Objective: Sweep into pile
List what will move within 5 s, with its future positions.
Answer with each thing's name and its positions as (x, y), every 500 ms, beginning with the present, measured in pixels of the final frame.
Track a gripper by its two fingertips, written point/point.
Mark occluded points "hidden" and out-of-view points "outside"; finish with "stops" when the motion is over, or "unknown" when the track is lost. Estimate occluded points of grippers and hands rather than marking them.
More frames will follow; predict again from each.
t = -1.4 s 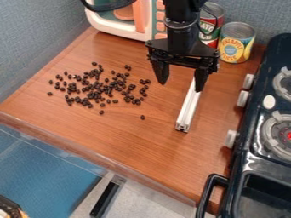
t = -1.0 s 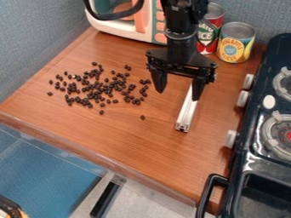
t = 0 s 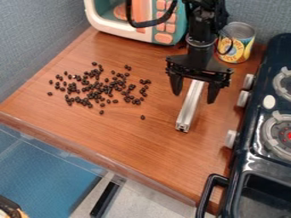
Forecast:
silver aluminium bar: (191, 102) (191, 102) (191, 102) (191, 98) (183, 77) (146, 47) (103, 34) (69, 34) (53, 40) (41, 50) (37, 55)
black robot gripper: (177, 95)/(210, 103) (177, 100)/(206, 106) (177, 105)/(202, 109) (178, 104)/(199, 108) (173, 85)/(191, 88) (136, 51)/(154, 54) (93, 35)/(108, 39) (59, 36)/(72, 41) (44, 41)/(57, 47) (31, 51)/(44, 57) (27, 57)/(39, 63)

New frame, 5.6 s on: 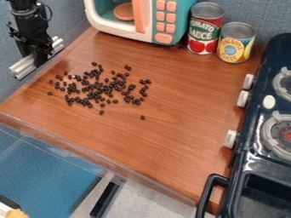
silver aluminium bar: (37, 58) (41, 70) (42, 73) (44, 75) (46, 79) (53, 87) (75, 95) (92, 97) (111, 101) (133, 107) (138, 88)
black beans: (100, 88) (100, 88) (100, 88) (100, 88) (100, 88) (102, 89) (108, 91) (114, 92) (126, 95) (142, 98) (148, 99)
black robot gripper: (28, 60)/(40, 67) (32, 71)/(44, 78) (33, 75)/(45, 82) (35, 77)/(47, 84) (37, 81)/(50, 87) (44, 89)/(58, 95) (64, 98)/(79, 104) (80, 101)/(97, 106) (99, 105)/(115, 108) (121, 110)/(139, 113) (123, 92)/(142, 95)

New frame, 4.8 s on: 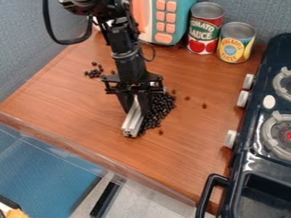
silver aluminium bar: (142, 108) (129, 64) (104, 51) (79, 39) (69, 44) (72, 55) (78, 63) (85, 68) (96, 68) (105, 69) (111, 70)
black robot gripper: (128, 112)/(146, 116) (114, 70)/(132, 72) (91, 56)/(108, 60) (67, 43)/(83, 47) (59, 48)/(73, 54) (63, 59)/(74, 65) (69, 65)/(80, 72) (75, 69)/(87, 76) (86, 71)/(98, 77) (94, 71)/(107, 78) (102, 72)/(115, 79)

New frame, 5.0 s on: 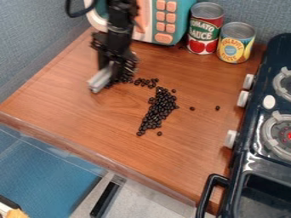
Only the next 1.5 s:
silver aluminium bar: (111, 70) (124, 73) (142, 79) (156, 86)
black beans: (151, 100) (153, 101) (157, 103) (162, 107)
black robot gripper: (102, 72)/(115, 79) (114, 75)/(126, 83) (133, 80)/(144, 88) (146, 88)/(158, 96)

